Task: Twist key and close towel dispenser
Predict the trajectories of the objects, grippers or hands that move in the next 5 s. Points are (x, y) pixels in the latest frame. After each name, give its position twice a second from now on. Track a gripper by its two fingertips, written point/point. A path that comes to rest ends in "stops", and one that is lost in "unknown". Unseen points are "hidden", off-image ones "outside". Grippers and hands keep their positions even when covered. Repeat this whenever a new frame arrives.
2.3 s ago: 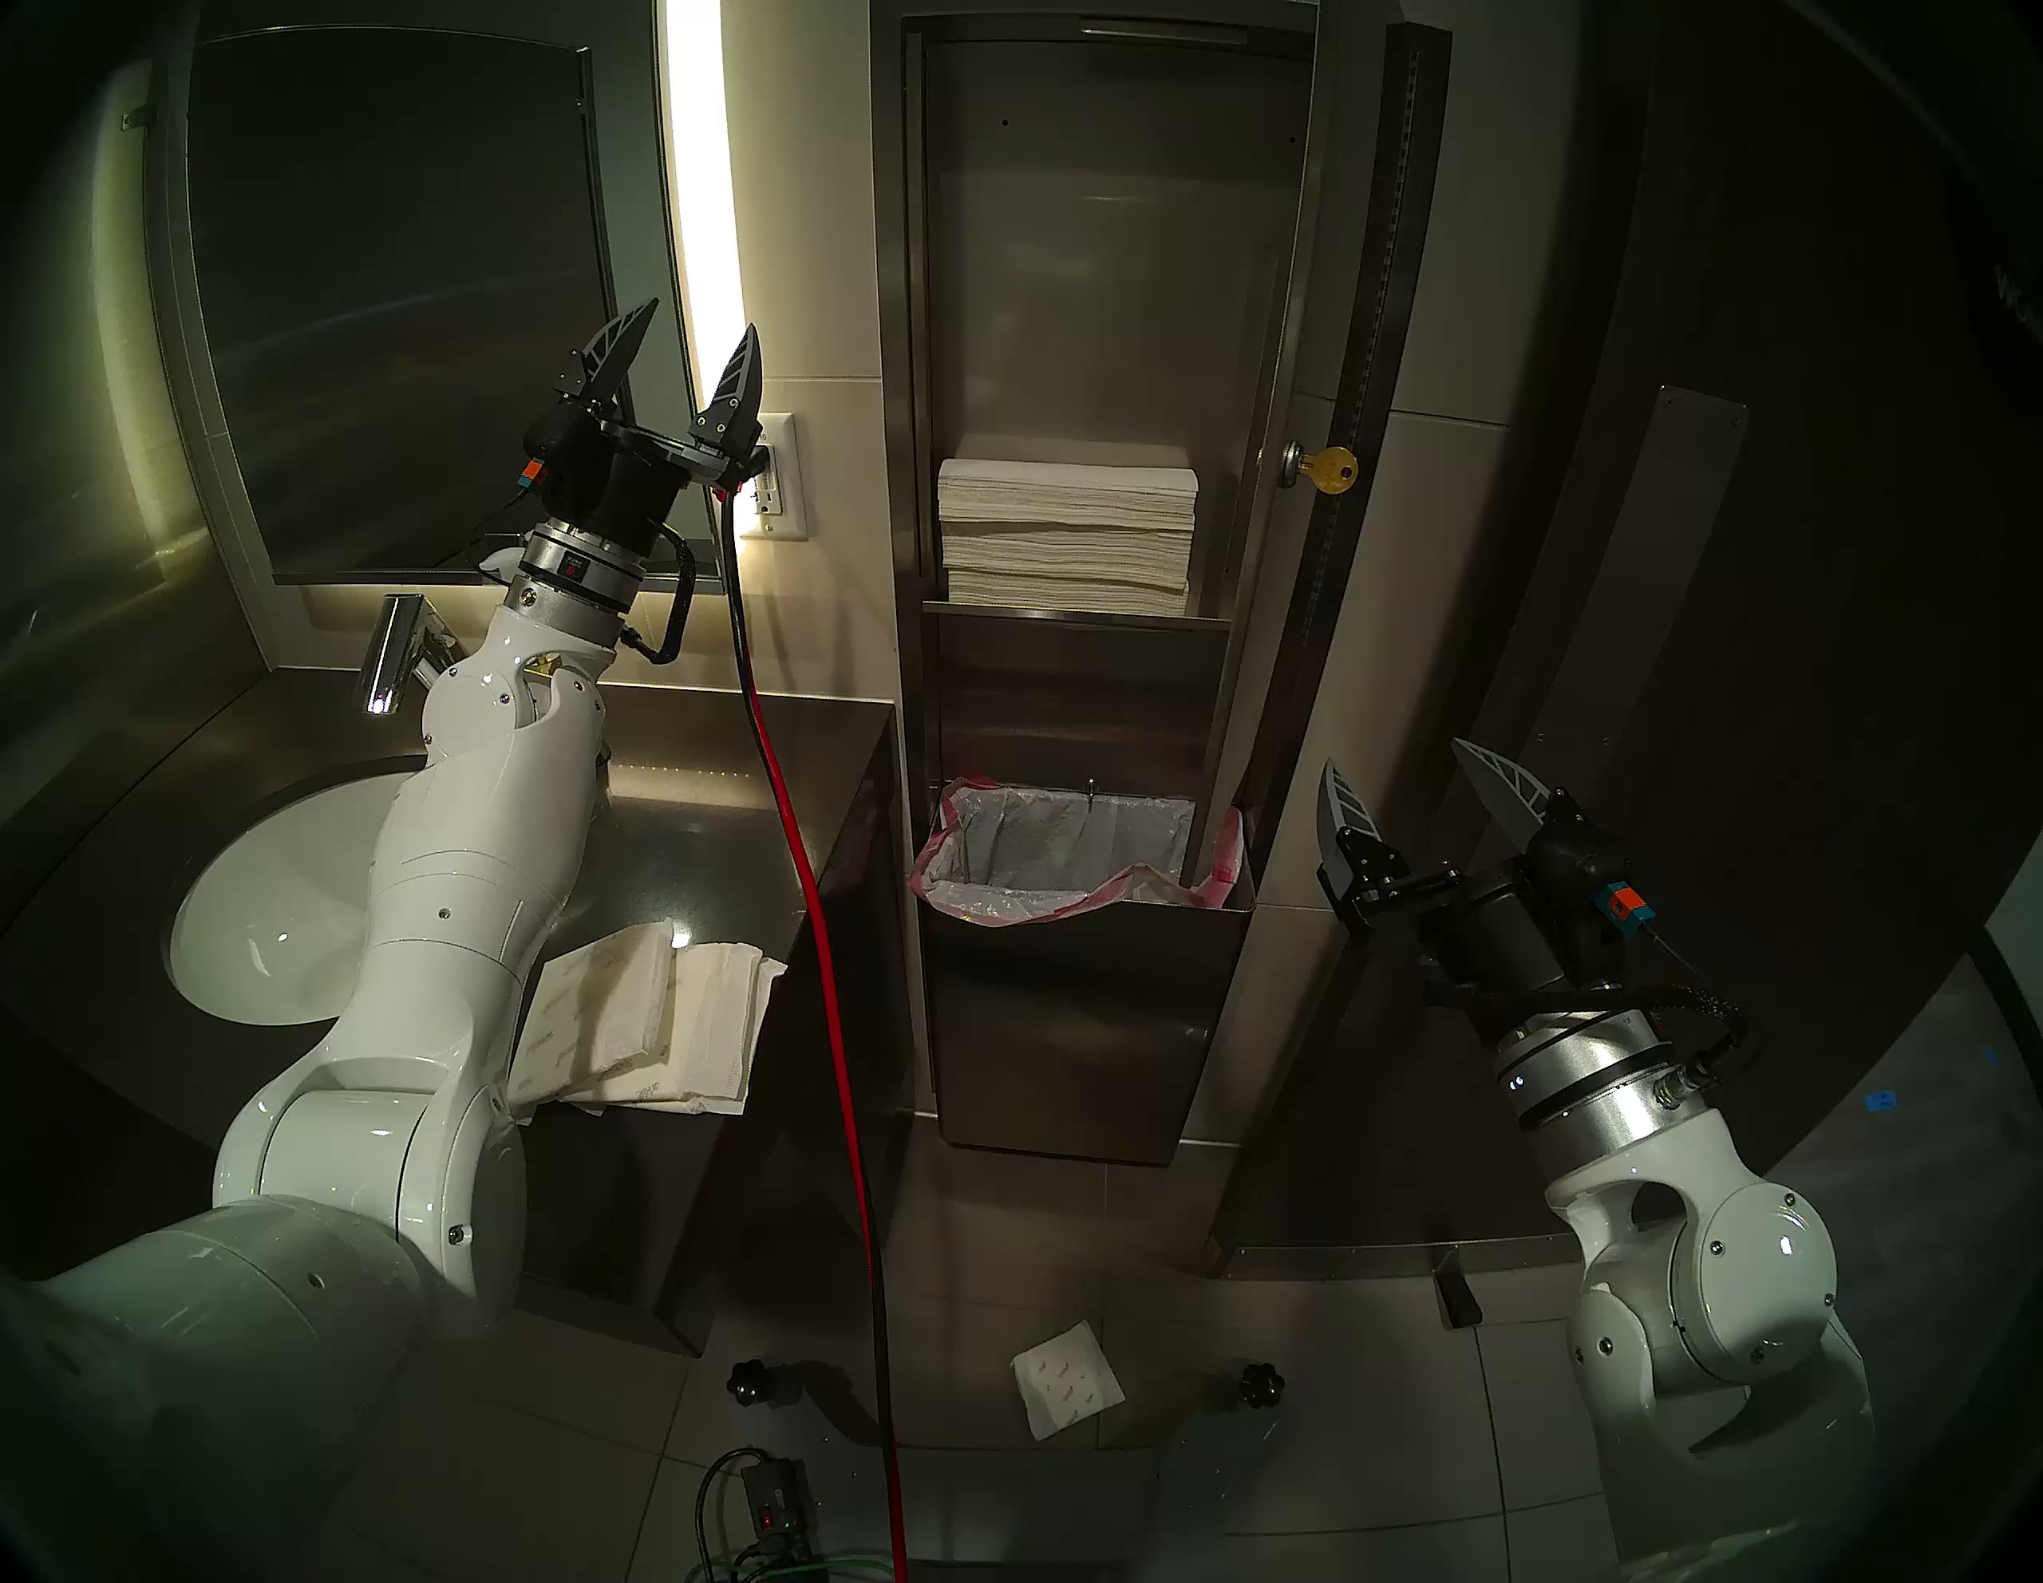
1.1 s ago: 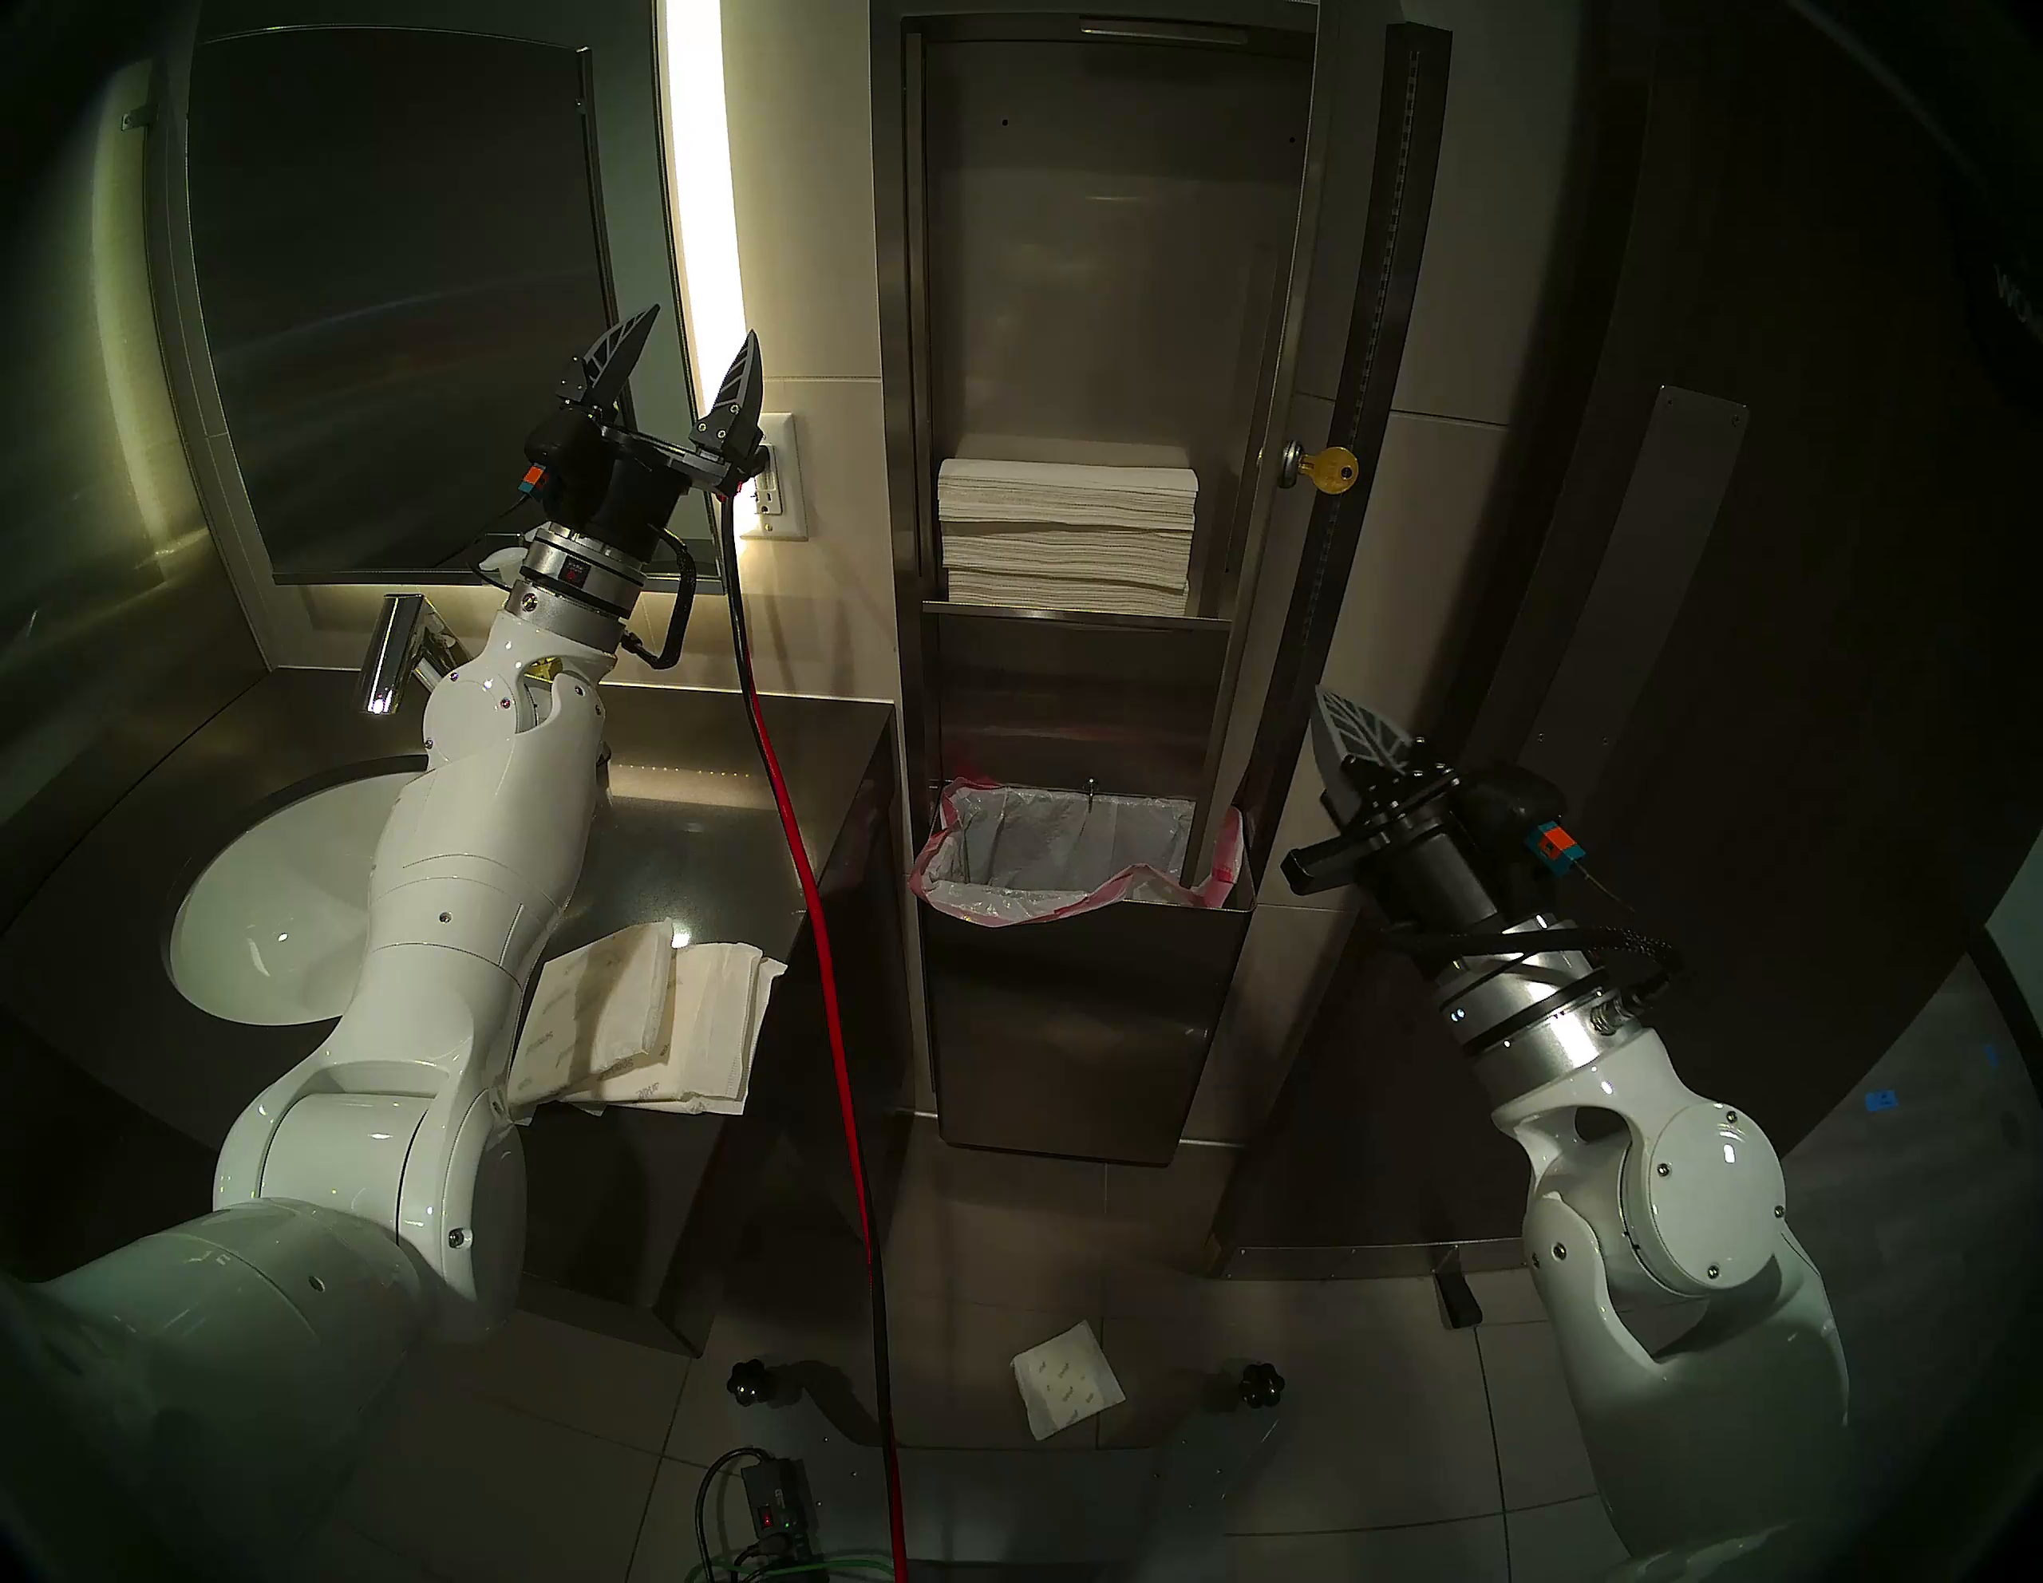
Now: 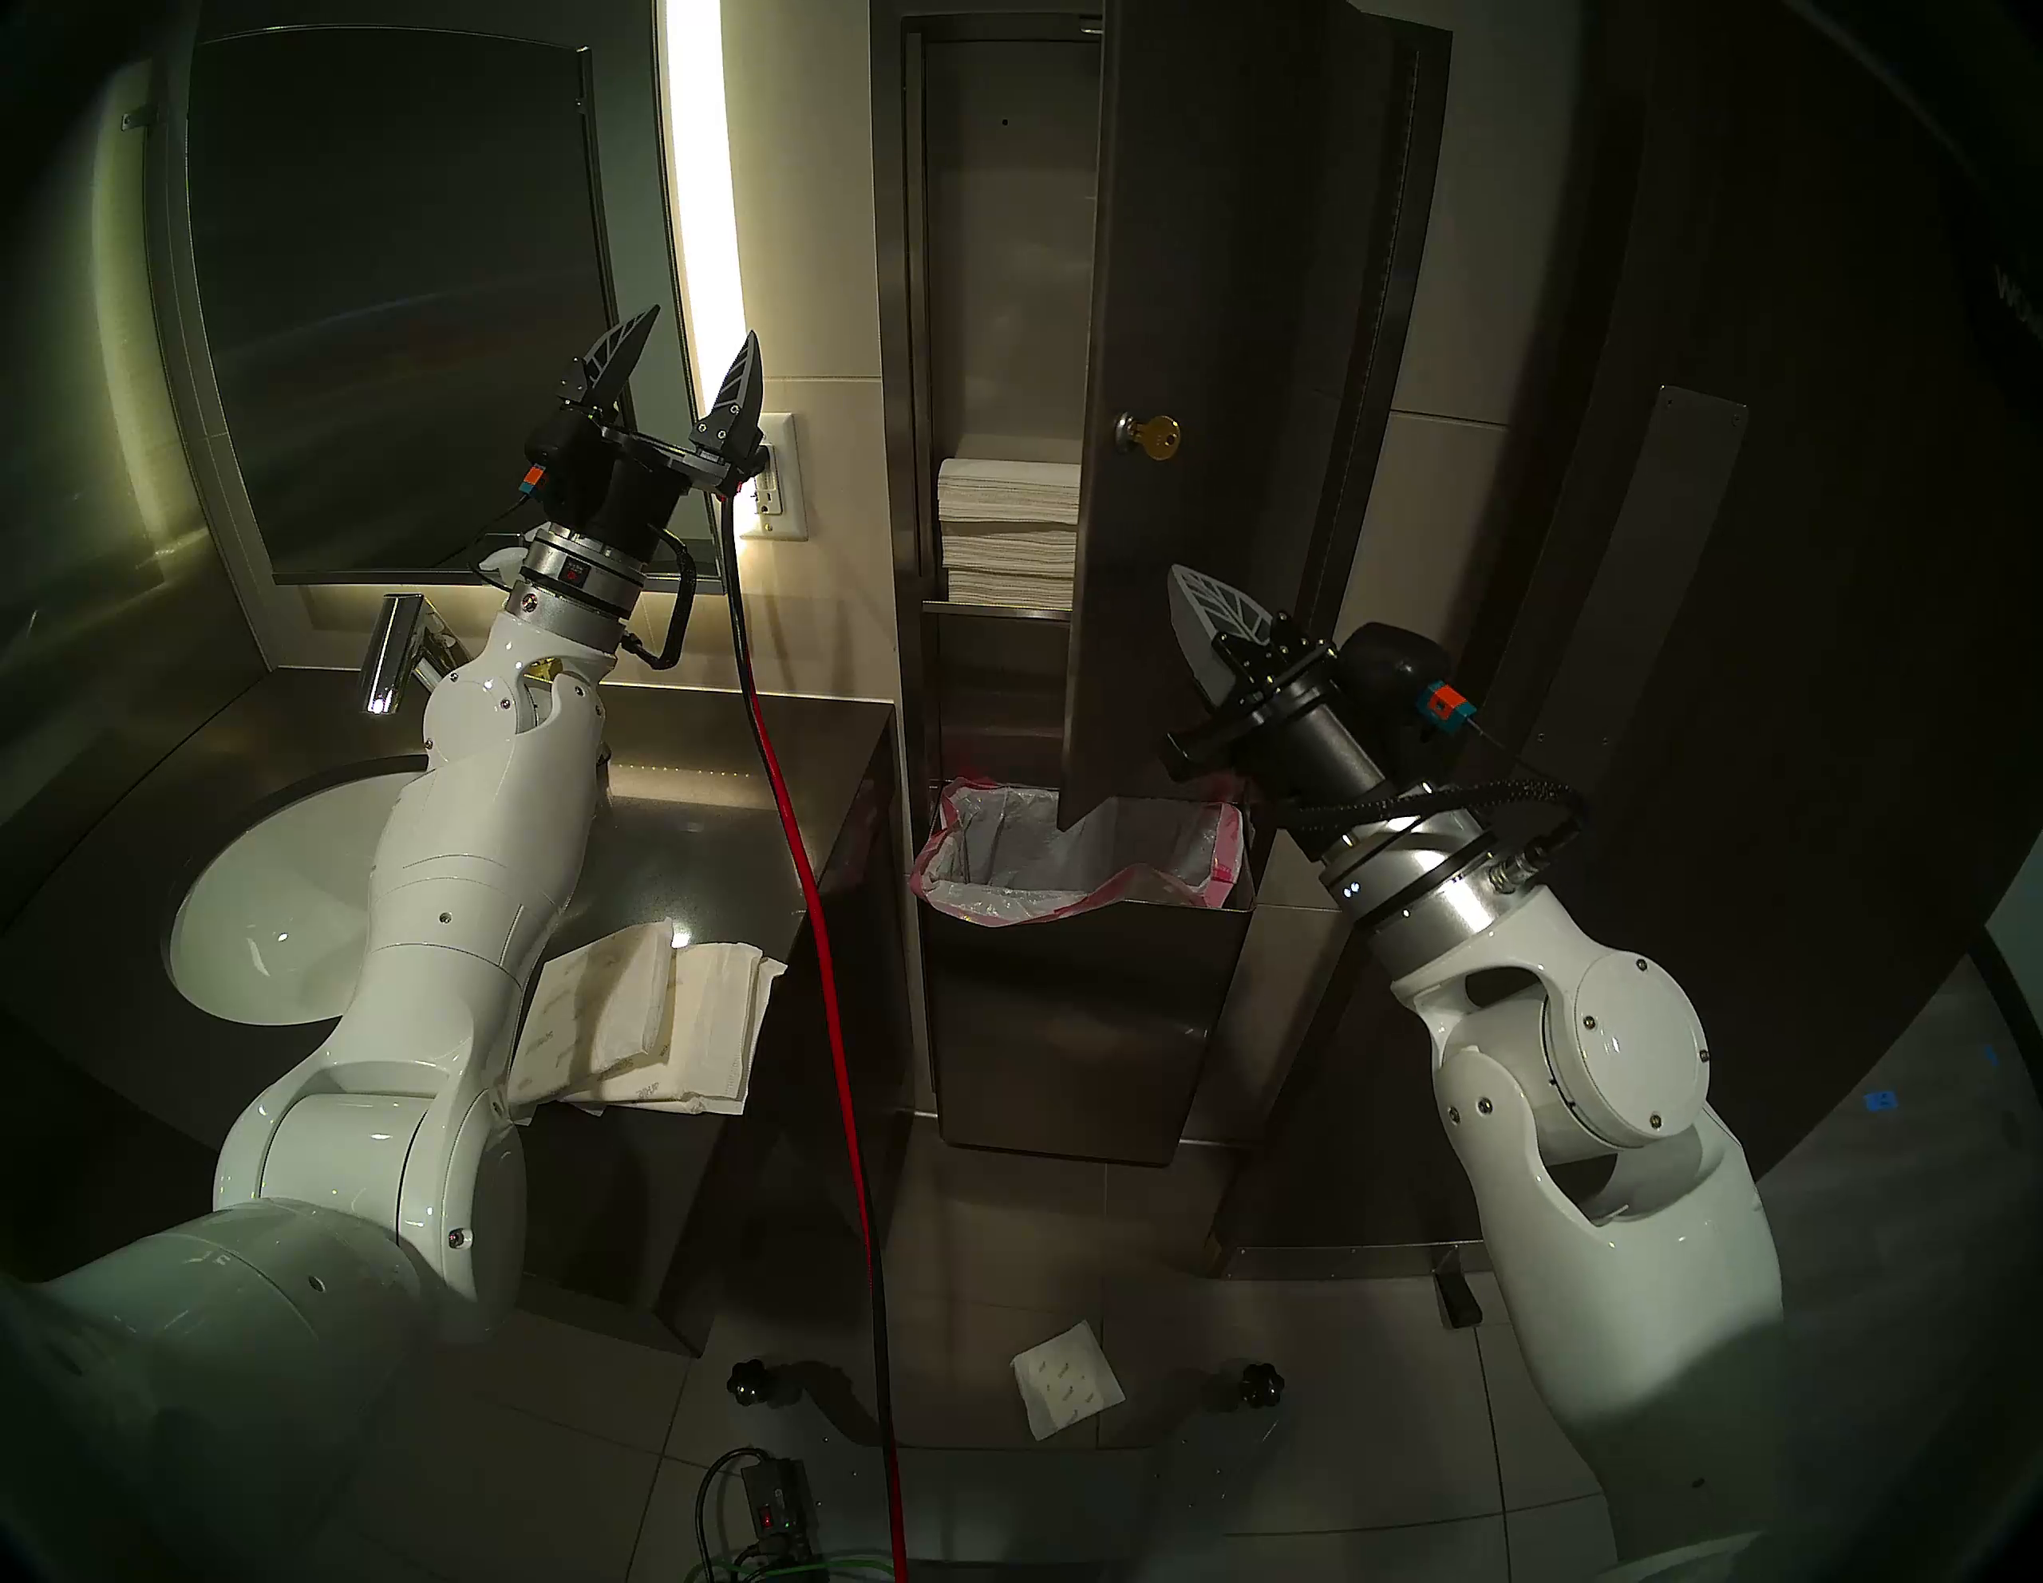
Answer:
steel towel dispenser door: (1229, 415) (1210, 415) (1184, 415) (1164, 415) (1144, 415) stops
small brass key: (1156, 437) (1117, 428) (1057, 415) (1004, 396) (952, 377) (941, 366) (940, 357) stops
robot's right gripper: (1222, 626)/(1219, 627) (1208, 569)/(1205, 570) (1158, 601)/(1156, 602) (1107, 593)/(1105, 593) (1085, 552)/(1083, 552) (1093, 523)/(1090, 524) (1098, 495)/(1096, 495) (1125, 465)/(1123, 465) (1123, 451)/(1120, 451) (1265, 378)/(1198, 379) (1271, 495)/(1178, 505)

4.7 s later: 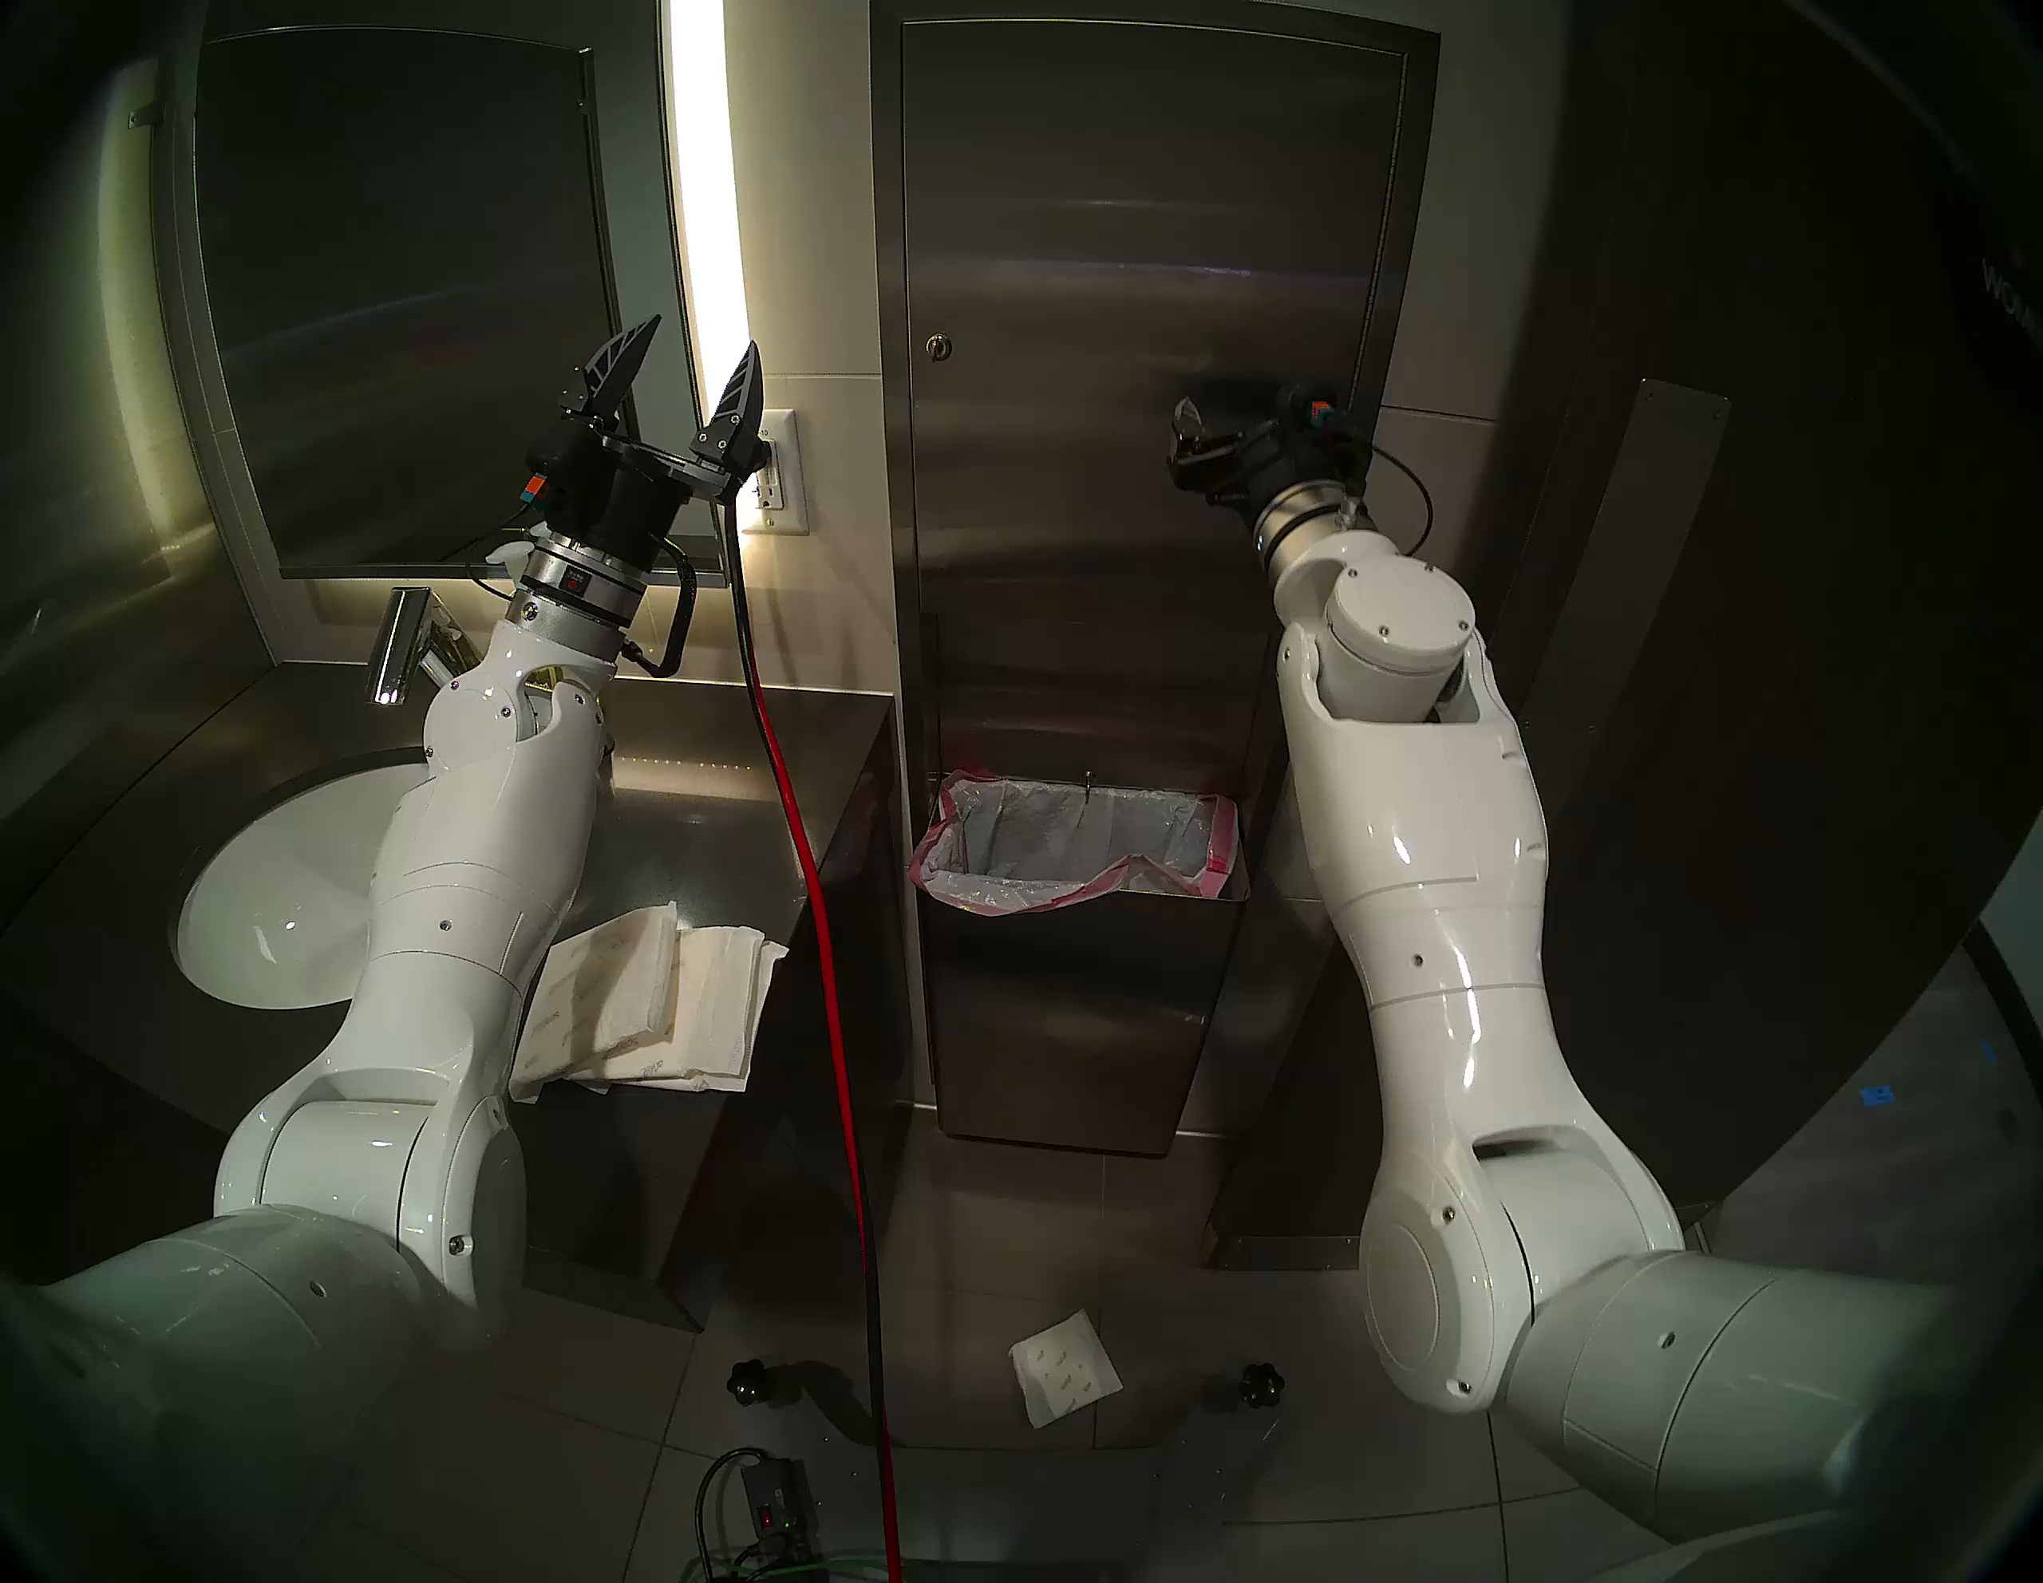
robot's right gripper: (1300, 419)/(1204, 422) (1252, 537)/(1159, 552) (1234, 607)/(1140, 635) (1246, 645)/(1148, 684) (1282, 667)/(1175, 720) (1319, 715)/(1207, 774) (1354, 765)/(1237, 818) (1279, 750)/(1164, 789) (1306, 721)/(1189, 749) (1321, 749)/(1198, 773) (1332, 771)/(1207, 795)

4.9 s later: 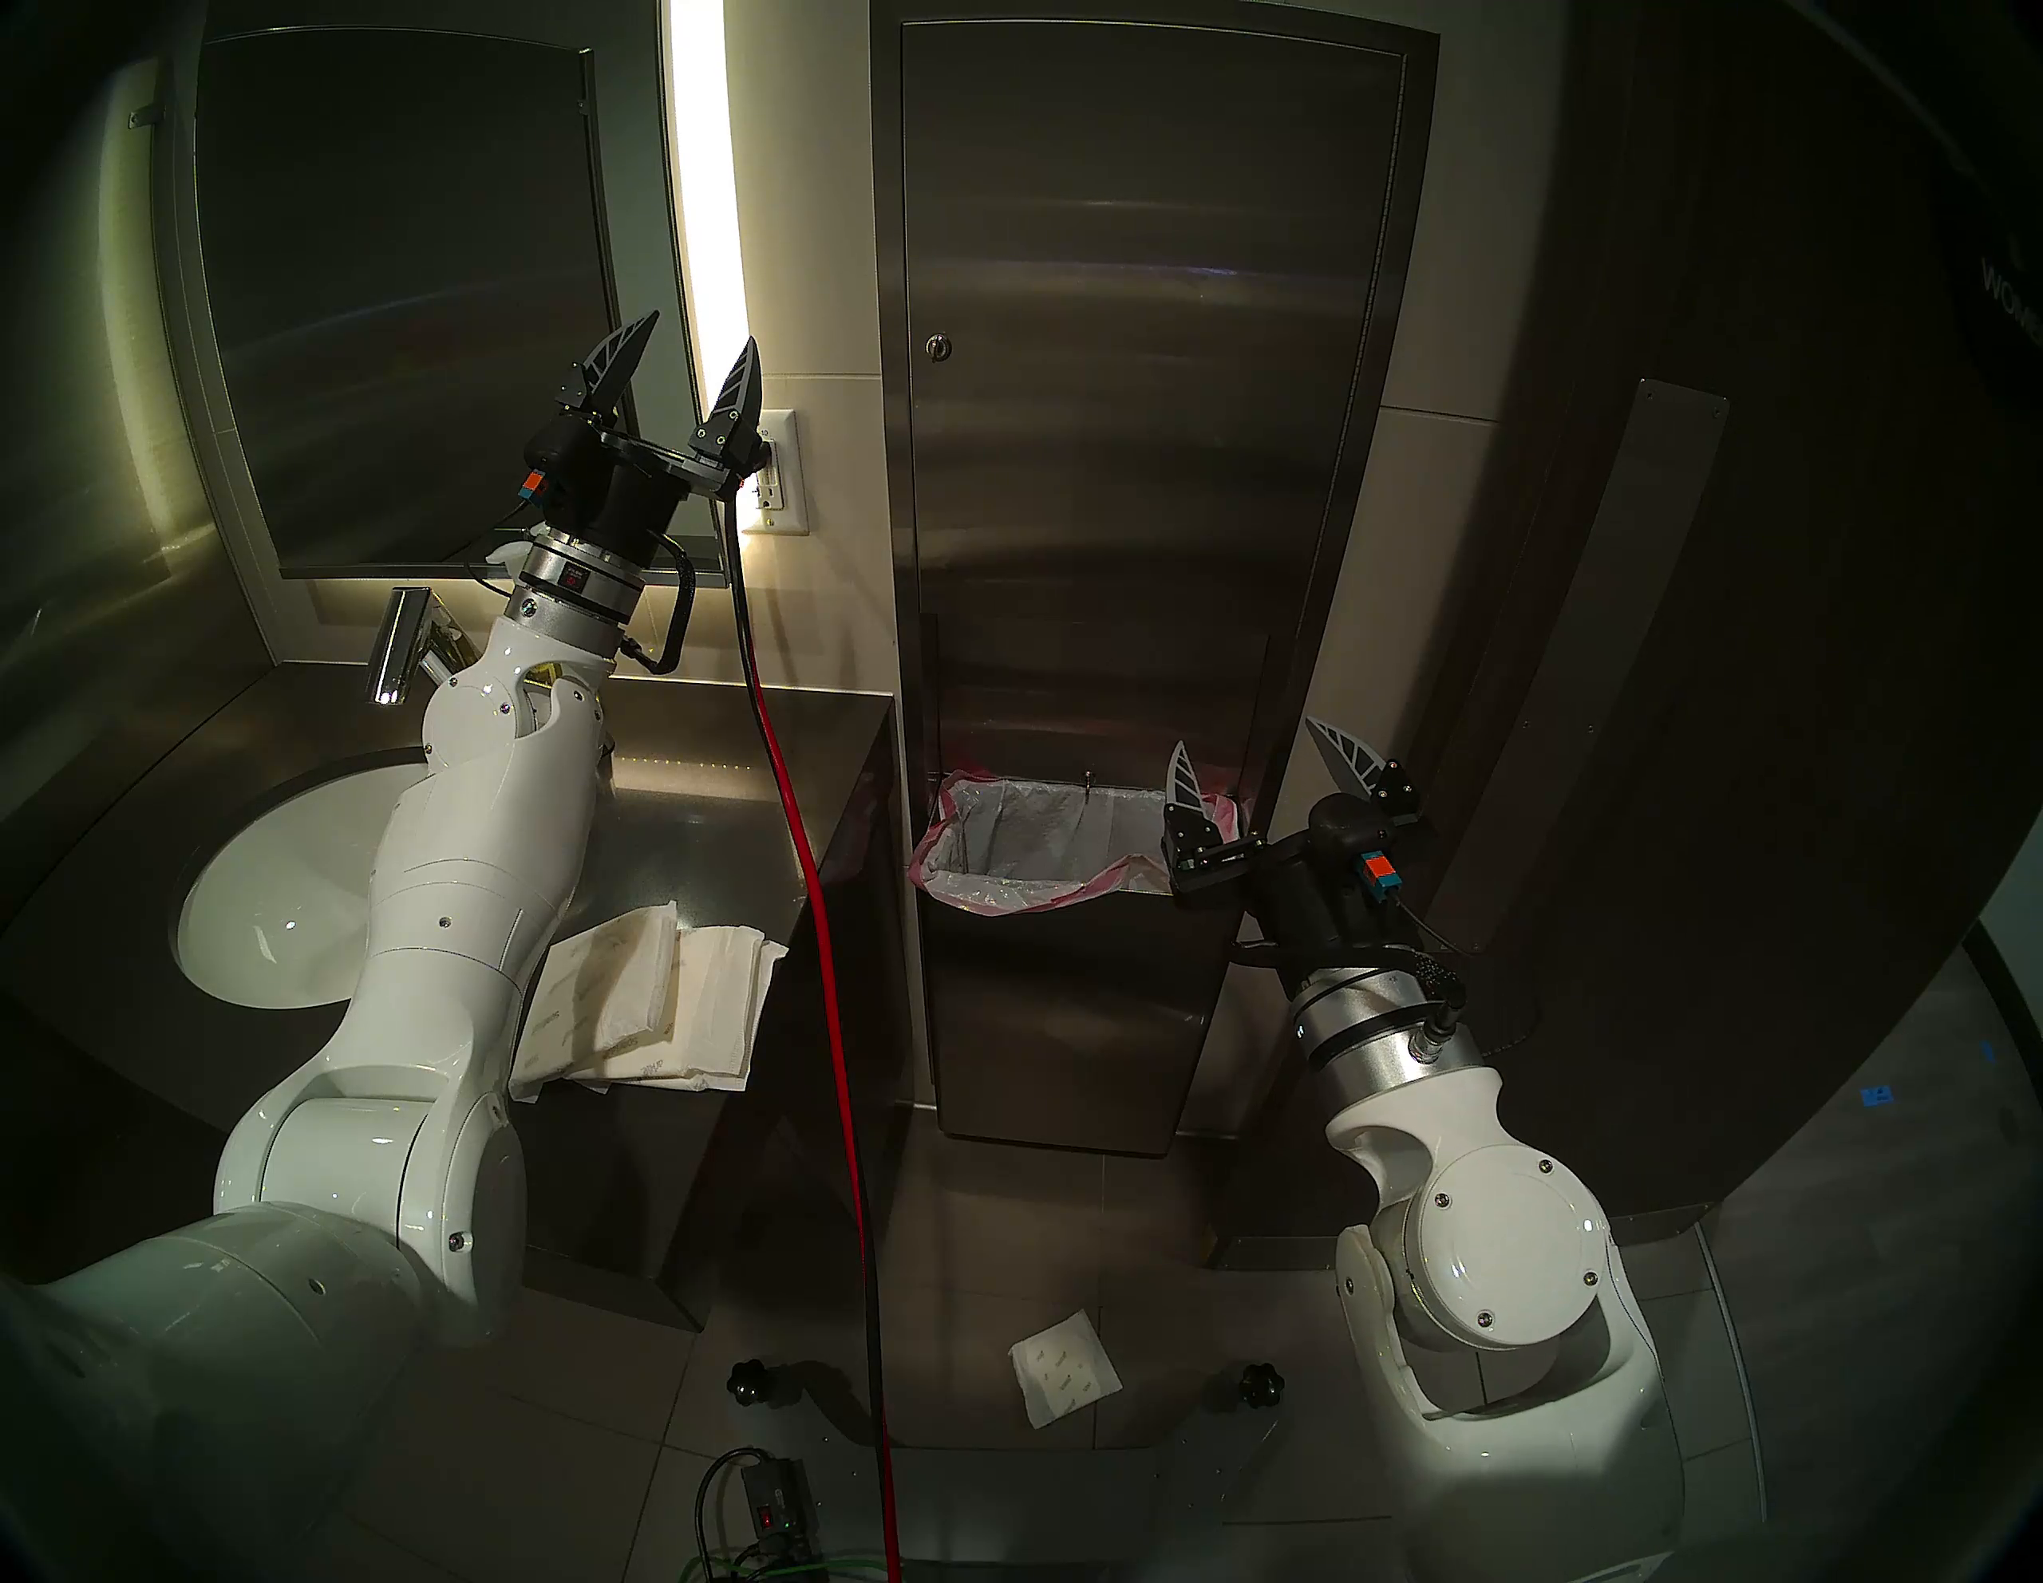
robot's left gripper: (628, 355)/(722, 385) (628, 355)/(722, 385) (674, 363)/(765, 410) (776, 380)/(850, 441) (825, 355)/(897, 398) (825, 357)/(902, 397) (786, 300)/(878, 336) (783, 333)/(881, 361) (832, 360)/(925, 382) (872, 311)/(967, 335) (885, 306)/(980, 321)

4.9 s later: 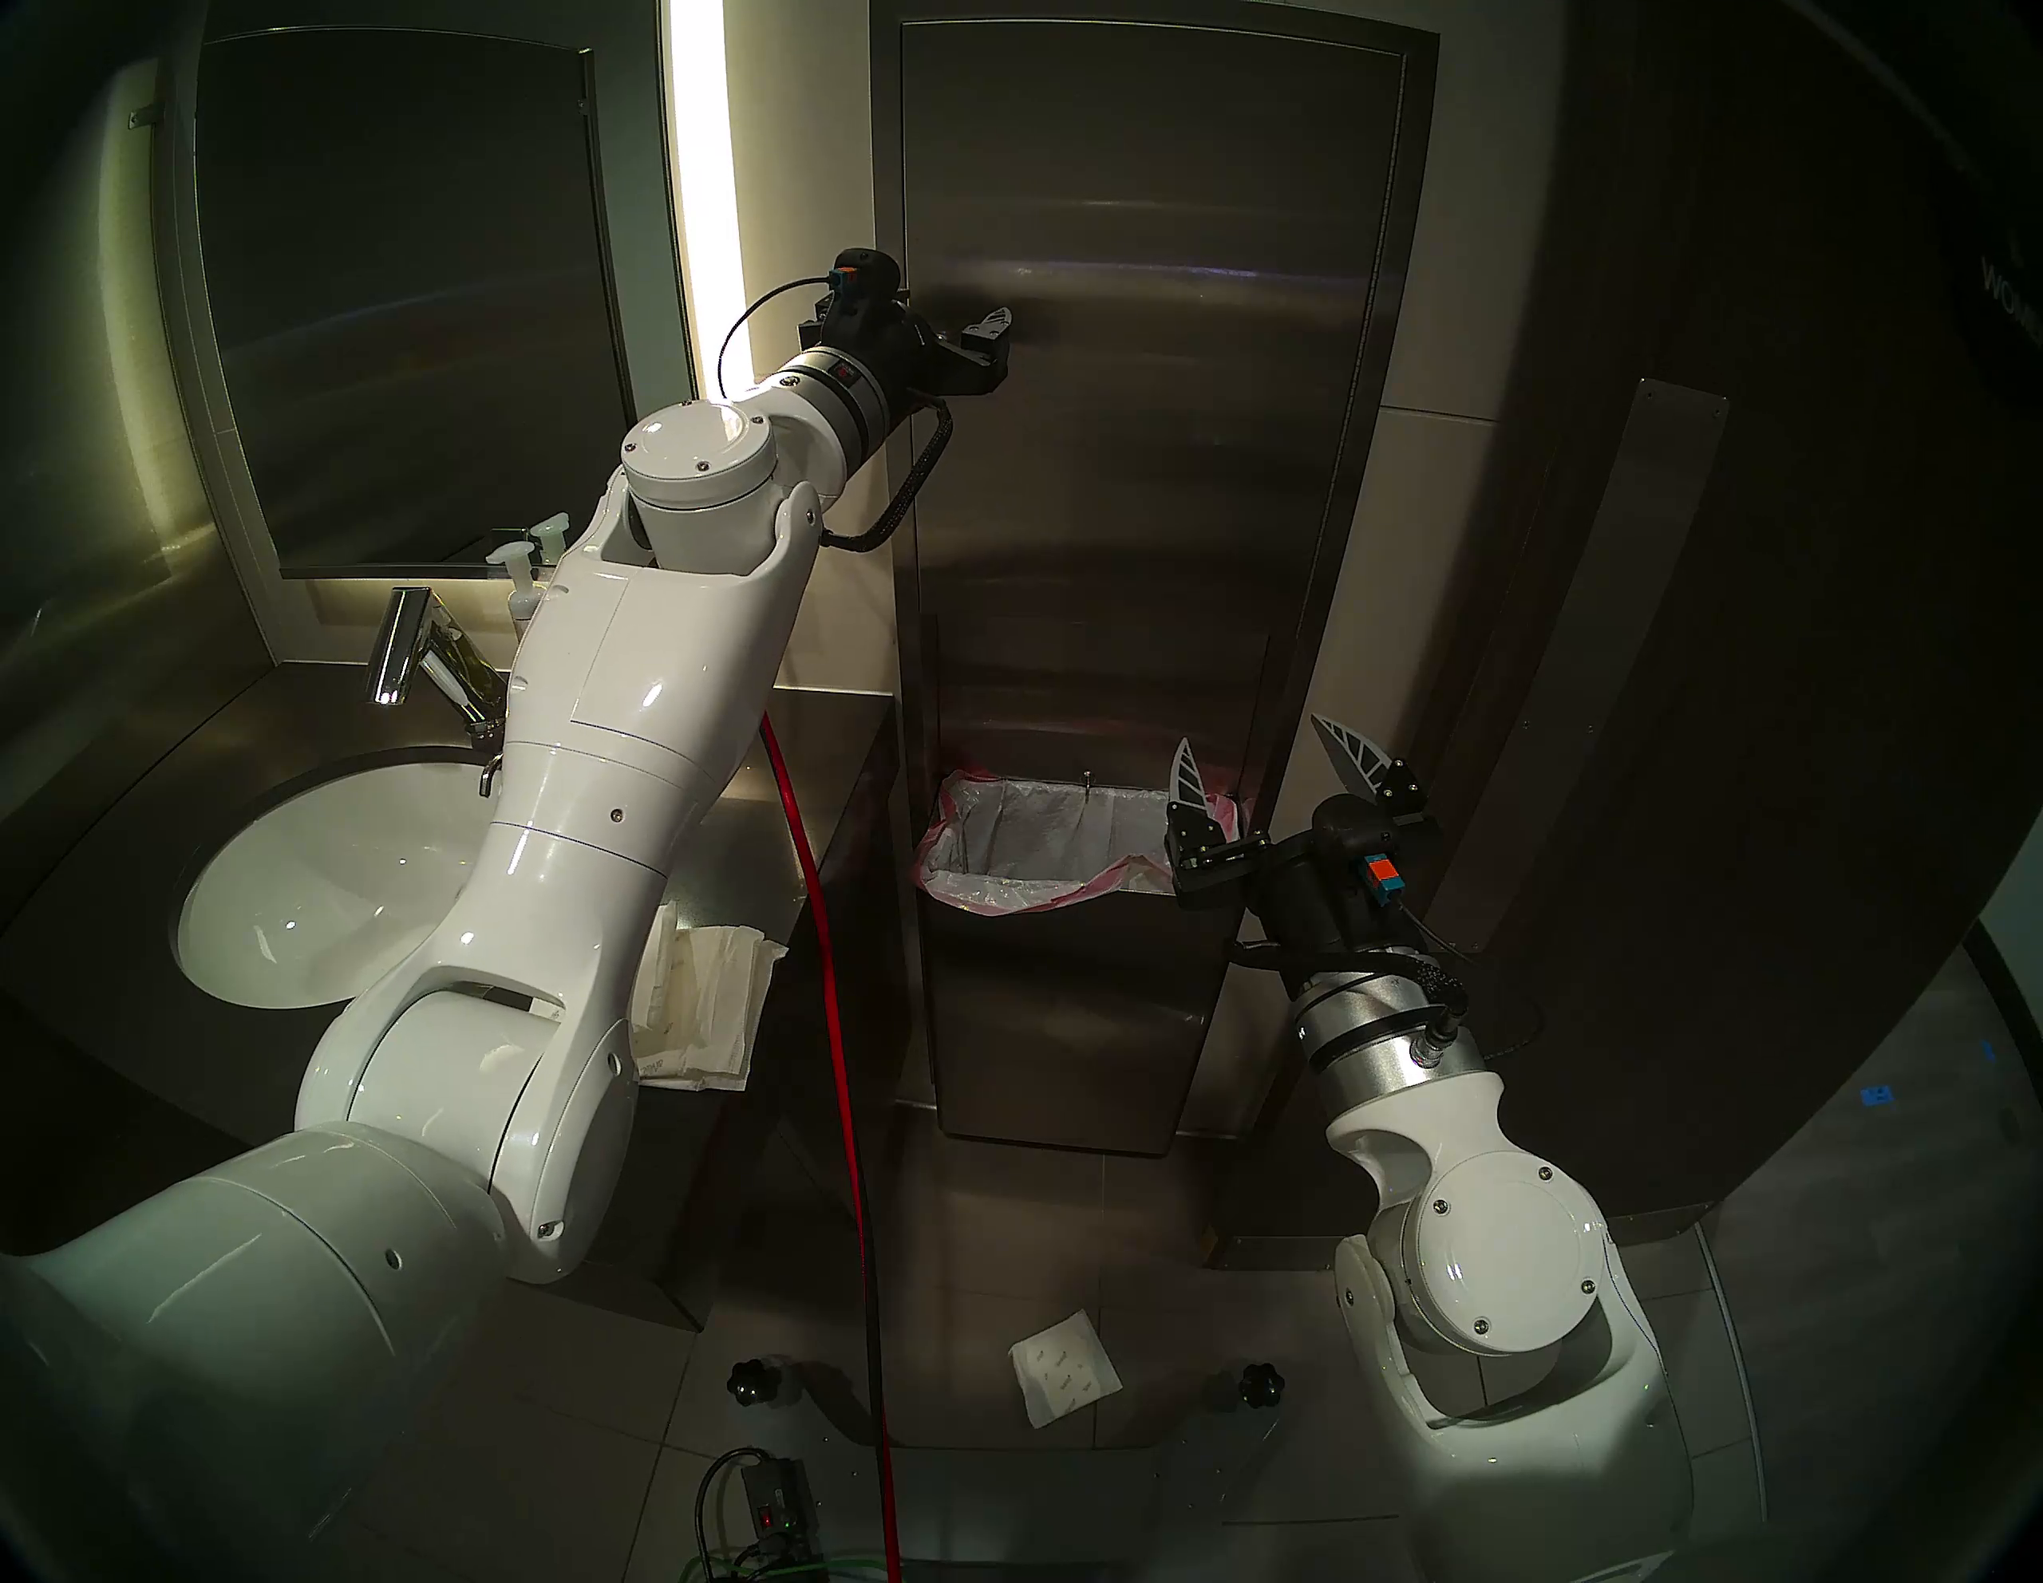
steel towel dispenser door: (1133, 405) (1133, 405) (1133, 405) (1133, 405) (1133, 405) (1133, 405) (1095, 402) (1013, 400) (970, 399) stops
small brass key: hidden (935, 345) (935, 345) (935, 345) (935, 345) (935, 345) hidden (785, 341) (776, 343) (769, 345) hidden
robot's left gripper: (886, 302)/(982, 322) (868, 348)/(960, 356) (896, 345)/(989, 358) (907, 345)/(951, 351) (920, 349)/(924, 349) (912, 358)/(915, 357) (878, 356)/(880, 353) (785, 353)/(787, 349) (554, 422)/(555, 418) (562, 259)/(628, 181) (729, 266)/(831, 253)

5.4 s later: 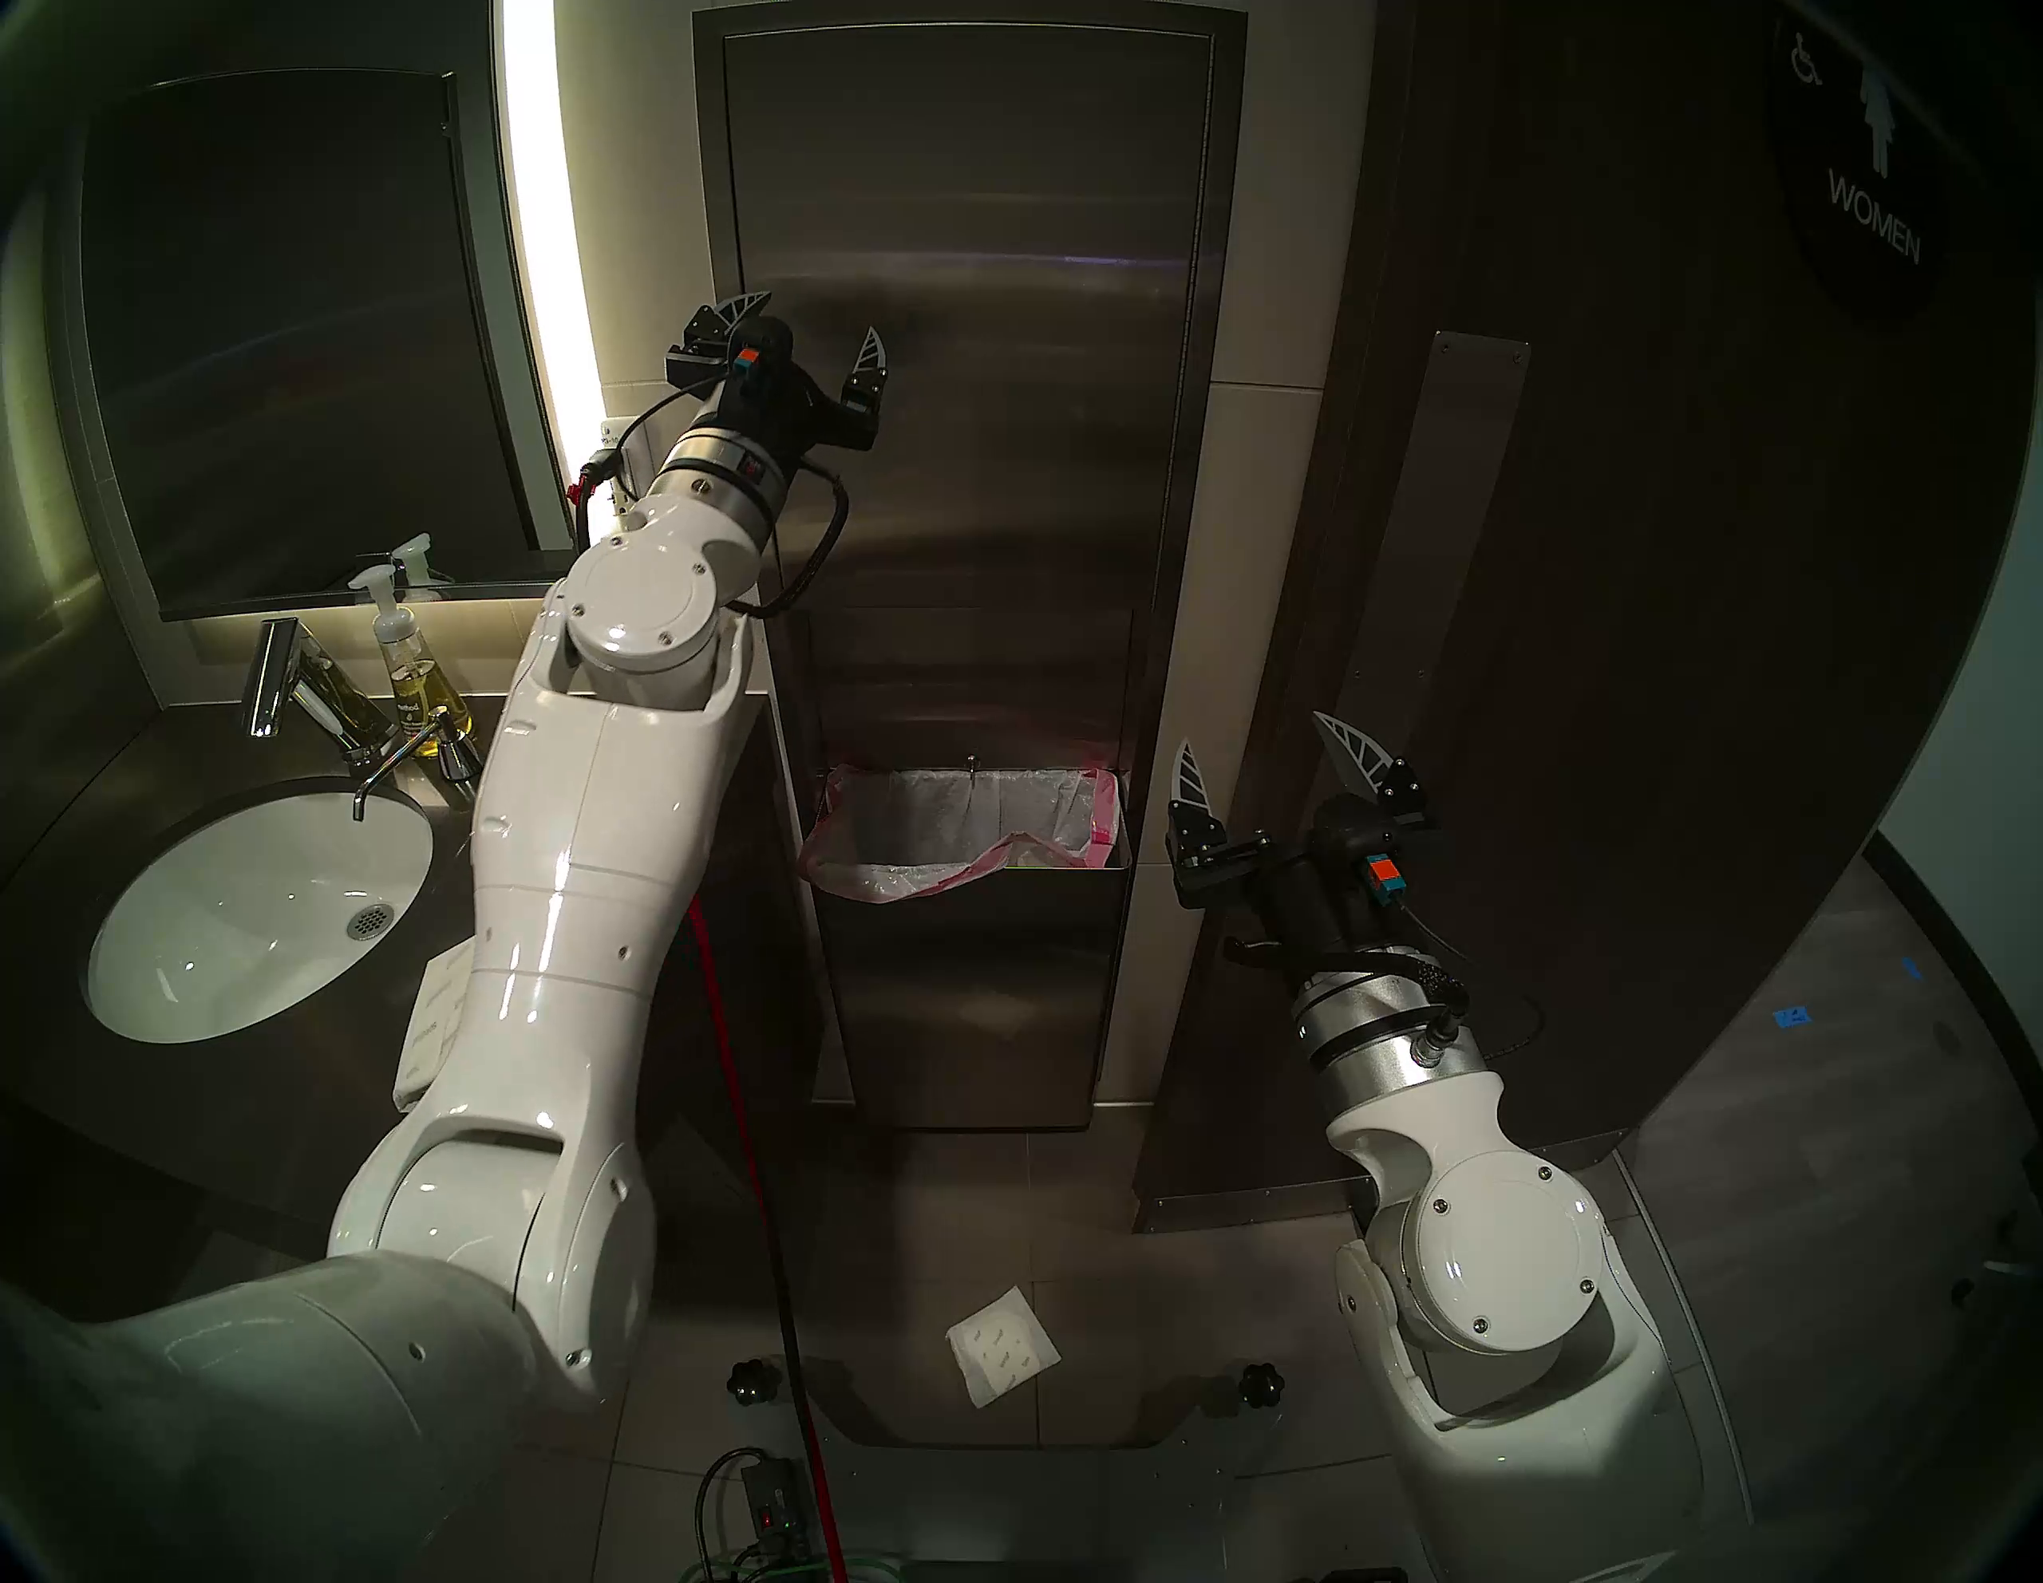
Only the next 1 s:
robot's left gripper: (750, 318)/(853, 355) (715, 373)/(814, 428) (654, 397)/(757, 440)

